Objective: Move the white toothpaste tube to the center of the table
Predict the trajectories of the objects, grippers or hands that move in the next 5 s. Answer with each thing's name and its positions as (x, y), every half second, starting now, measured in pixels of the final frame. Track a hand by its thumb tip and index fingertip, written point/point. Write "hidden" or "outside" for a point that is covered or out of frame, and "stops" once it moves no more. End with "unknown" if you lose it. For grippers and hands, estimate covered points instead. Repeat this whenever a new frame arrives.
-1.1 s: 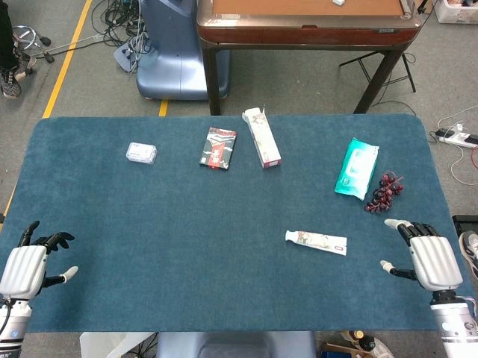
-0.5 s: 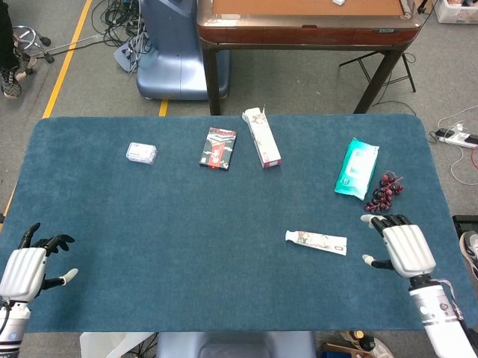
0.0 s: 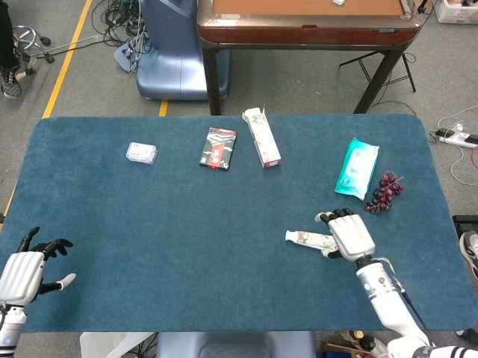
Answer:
white toothpaste tube: (317, 242) (317, 242) (317, 245) (318, 245) (316, 246) (307, 245) (292, 237) (272, 235) (256, 239) (246, 241) (243, 243)
left robot hand: (75, 274)/(72, 245) (72, 278)/(70, 248) (70, 279)/(68, 248) (69, 280)/(66, 249) (69, 280)/(66, 249) (75, 274)/(74, 244) (93, 262)/(100, 231) (123, 264)/(146, 230) (148, 267)/(184, 236) (164, 266)/(204, 240) (174, 265)/(212, 246)
right robot hand: (323, 251)/(316, 219) (310, 255)/(303, 226) (306, 261)/(298, 236) (309, 255)/(303, 235) (308, 252)/(303, 237) (300, 249)/(294, 235) (286, 241)/(278, 225) (266, 239)/(256, 225) (250, 244)/(239, 230) (240, 246)/(229, 231) (236, 249)/(225, 234)

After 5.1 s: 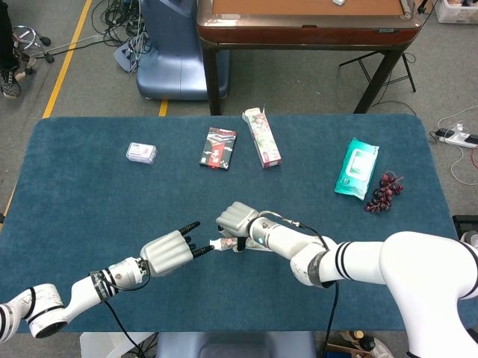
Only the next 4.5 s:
white toothpaste tube: (242, 244) (243, 245) (242, 245) (240, 245) (240, 245) (242, 242) (246, 236) (246, 237) (233, 225) (234, 215)
left robot hand: (176, 265)/(214, 247) (175, 266)/(212, 248) (174, 267)/(210, 249) (173, 268)/(208, 250) (173, 268)/(207, 251) (168, 267)/(203, 245) (158, 266)/(197, 236) (142, 265)/(178, 230) (140, 265)/(174, 229) (125, 255)/(149, 211)
right robot hand: (235, 249)/(224, 235) (235, 250)/(224, 236) (234, 251)/(224, 236) (233, 250)/(222, 235) (232, 250)/(221, 235) (234, 247)/(224, 232) (238, 240)/(229, 225) (242, 241)/(232, 226) (243, 235)/(216, 206) (284, 214)/(261, 168)

